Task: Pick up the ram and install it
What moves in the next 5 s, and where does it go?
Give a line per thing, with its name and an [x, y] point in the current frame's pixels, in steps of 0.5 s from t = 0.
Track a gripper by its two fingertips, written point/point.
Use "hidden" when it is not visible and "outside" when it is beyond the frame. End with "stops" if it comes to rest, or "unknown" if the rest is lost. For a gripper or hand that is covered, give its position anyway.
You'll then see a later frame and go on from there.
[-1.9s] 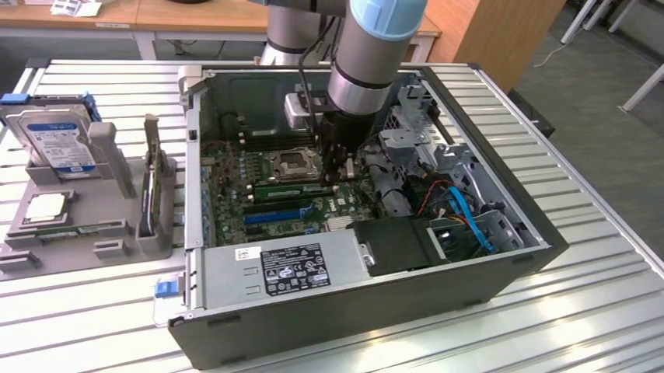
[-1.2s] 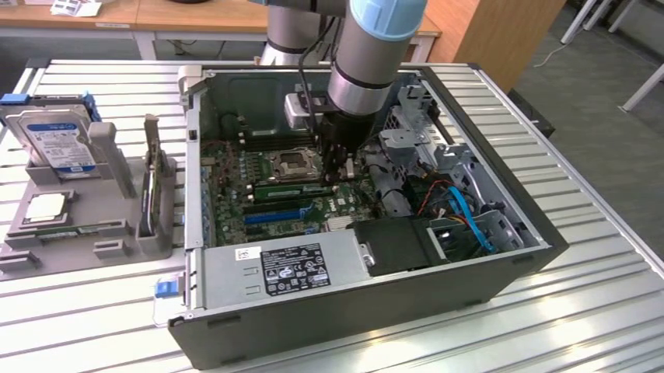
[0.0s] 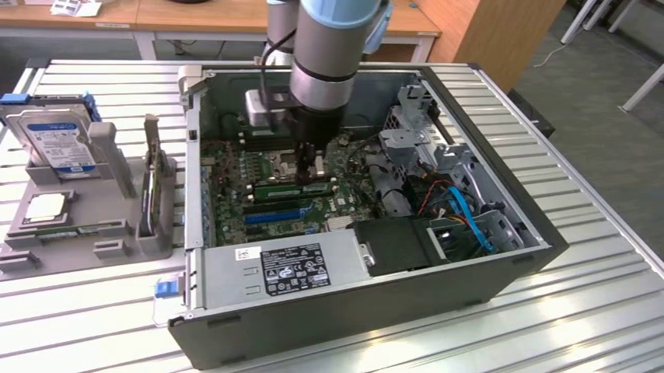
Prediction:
black robot gripper: [302, 184]/[303, 181] [289, 185]/[290, 182] [279, 185]/[280, 182] [271, 184]/[272, 181] [264, 186]/[265, 183] [264, 189]/[265, 186] [264, 190]/[265, 187] [264, 191]/[265, 188] [264, 189]/[265, 186] [264, 184]/[265, 181] [275, 183]/[276, 180]

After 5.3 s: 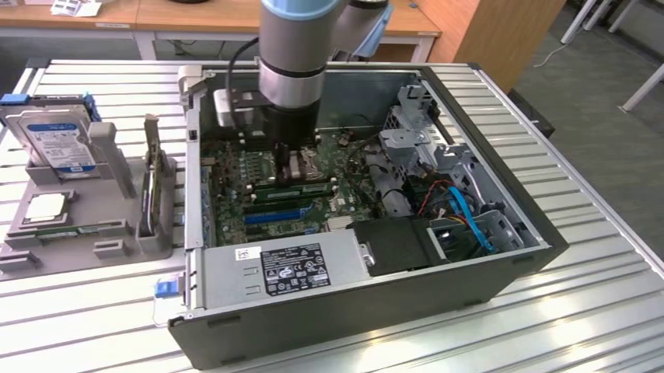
black robot gripper: [281, 182]/[282, 179] [290, 178]/[291, 175] [299, 174]/[300, 171] [308, 169]/[309, 166] [316, 163]/[317, 160] [319, 152]/[320, 149] [321, 145]/[322, 141] [323, 139]/[324, 136] stops

